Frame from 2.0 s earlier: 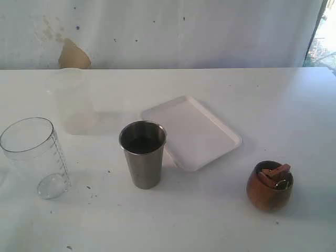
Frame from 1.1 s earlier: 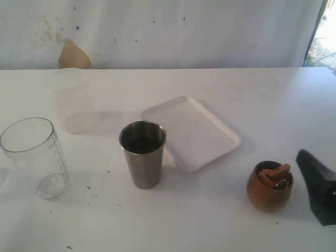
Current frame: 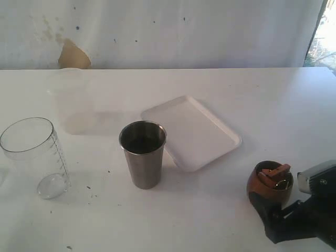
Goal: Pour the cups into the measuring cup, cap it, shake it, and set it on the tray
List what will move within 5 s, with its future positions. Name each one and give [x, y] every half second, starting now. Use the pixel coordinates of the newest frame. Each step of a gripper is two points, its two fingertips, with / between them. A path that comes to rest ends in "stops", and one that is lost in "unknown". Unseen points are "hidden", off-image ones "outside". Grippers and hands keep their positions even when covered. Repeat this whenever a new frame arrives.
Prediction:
brown wooden cup: [269, 186] [269, 186] [269, 186] [266, 181] [264, 178] [253, 161] [183, 106] [75, 65] [54, 78] [48, 76] [43, 76]
brown blocks and gold coins: [274, 177] [274, 177] [274, 177] [267, 172] [263, 169] [254, 150] [186, 92] [74, 52] [51, 69] hidden hidden
robot's right gripper: [253, 196]/[297, 177] [245, 199]/[286, 180] [237, 193]/[276, 175] [232, 182]/[270, 167] [229, 182]/[266, 166] [224, 180]/[251, 164] [164, 90]/[193, 76] [36, 92]/[72, 70] [40, 92]/[69, 67] [37, 94]/[60, 63] [33, 102]/[47, 65]

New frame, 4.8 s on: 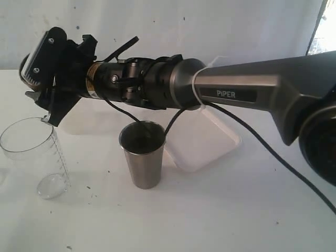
brown wooden cup: [45, 75] [41, 79] [37, 84] [33, 88] [29, 91] [27, 93] [30, 95] [25, 97] [23, 98] stops
brown blocks and gold coins: hidden hidden hidden [27, 98] [25, 120] [29, 146] [49, 180] [49, 180] [46, 178] [46, 179] [48, 181]
robot's right gripper: [28, 94]/[47, 58] [37, 106]/[45, 67] [32, 105]/[30, 64] [33, 105]/[22, 65] [27, 108]/[10, 69] [29, 107]/[8, 70] [37, 106]/[12, 74] [32, 107]/[3, 78] [26, 106]/outside [31, 105]/outside [29, 103]/outside

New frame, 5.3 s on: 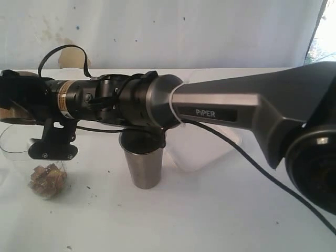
brown wooden cup: [21, 98] [15, 86] [9, 73] [8, 66] [11, 84] [11, 90] [9, 85] [10, 69] [24, 5] [161, 3] [280, 24]
robot's right gripper: [29, 102]/outside [28, 102]/outside [15, 92]/outside outside [11, 88]/outside [22, 101]/outside [23, 99]/outside [5, 80]/outside [13, 30]/outside outside [248, 33]/[286, 26]

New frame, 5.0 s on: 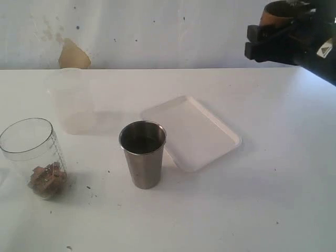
brown wooden cup: [280, 24] [270, 60] [253, 77] [242, 99] [240, 103] [239, 105] [239, 106] [239, 106] [239, 106] hidden hidden
robot's right gripper: [248, 33]/[286, 26] [241, 64]/[269, 59] [229, 81]/[254, 73] [222, 101]/[244, 92] [220, 106]/[242, 98] [218, 103]/[246, 95] [219, 80]/[248, 72] [216, 48]/[245, 39] [177, 68]/[196, 49] [170, 103]/[180, 75] [165, 147]/[173, 116]

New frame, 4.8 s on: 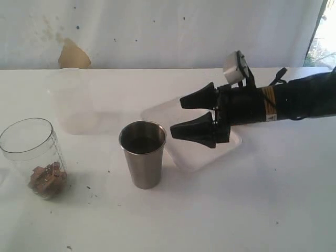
robot's right gripper: [172, 132]/[180, 104] [156, 159]/[165, 125] [150, 172]/[160, 138] [138, 177]/[151, 144] [128, 173]/[145, 141] [125, 173]/[142, 141] [126, 177]/[144, 146] [122, 180]/[139, 147] [122, 181]/[139, 147] [122, 180]/[139, 147] [122, 175]/[141, 143]

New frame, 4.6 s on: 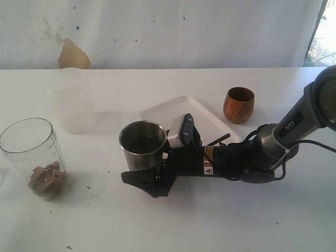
steel cup: [143, 154] [144, 153] [144, 152] [143, 148] [135, 131] [91, 108] [71, 87] [64, 84] [59, 82] [54, 80] [49, 78]
robot's right gripper: [122, 179]/[139, 146] [122, 175]/[140, 143] [125, 170]/[139, 146] [125, 169]/[139, 147] [125, 164]/[138, 140] [65, 129]/[85, 101] [47, 104]/[70, 79] [45, 99]/[69, 76] [42, 104]/[66, 80] [41, 108]/[60, 78] [35, 101]/[52, 68]

